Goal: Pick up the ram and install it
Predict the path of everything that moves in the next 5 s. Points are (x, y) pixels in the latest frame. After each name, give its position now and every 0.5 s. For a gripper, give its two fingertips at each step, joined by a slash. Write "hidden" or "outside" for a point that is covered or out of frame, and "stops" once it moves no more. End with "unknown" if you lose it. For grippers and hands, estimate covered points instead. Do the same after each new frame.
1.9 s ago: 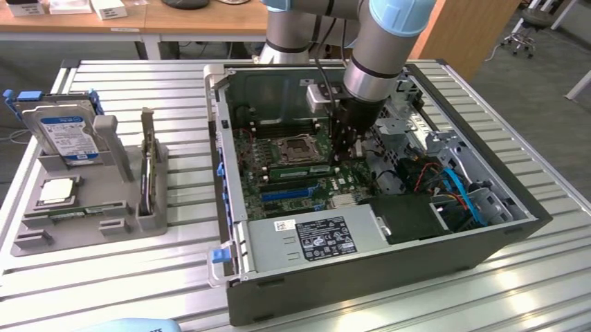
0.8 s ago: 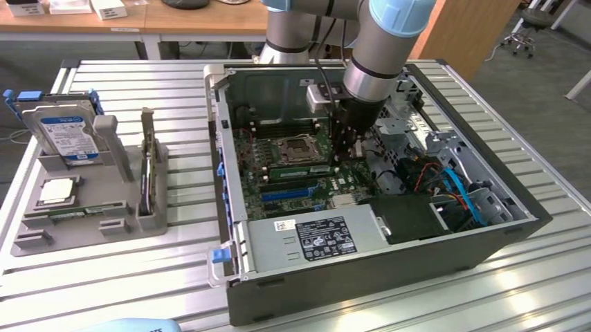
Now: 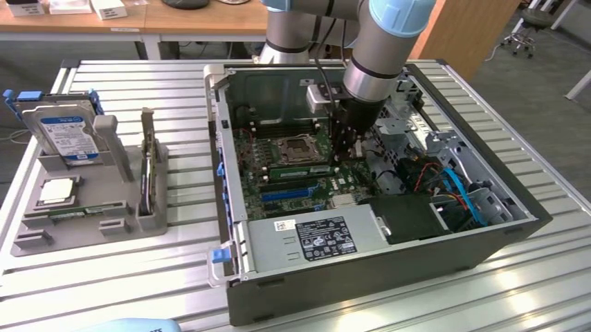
black gripper: (336, 166)/(335, 162) (336, 165)/(335, 162) (337, 164)/(336, 160) (338, 160)/(337, 156) (339, 157)/(338, 153) (338, 156)/(337, 152) (336, 156)/(335, 152) (330, 157)/(330, 153) (325, 158)/(324, 154) (319, 159)/(319, 155) (308, 160)/(307, 156)

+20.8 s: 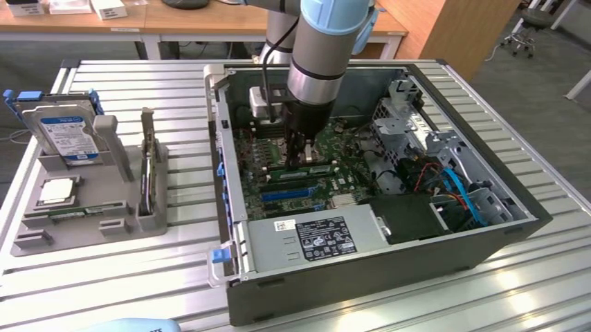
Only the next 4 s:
black gripper: (293, 171)/(292, 167) (293, 168)/(292, 164) (293, 165)/(292, 161) (294, 163)/(293, 159) (294, 161)/(293, 158) (294, 160)/(293, 157) (296, 160)/(296, 157) (300, 160)/(299, 156) (305, 160)/(304, 156)

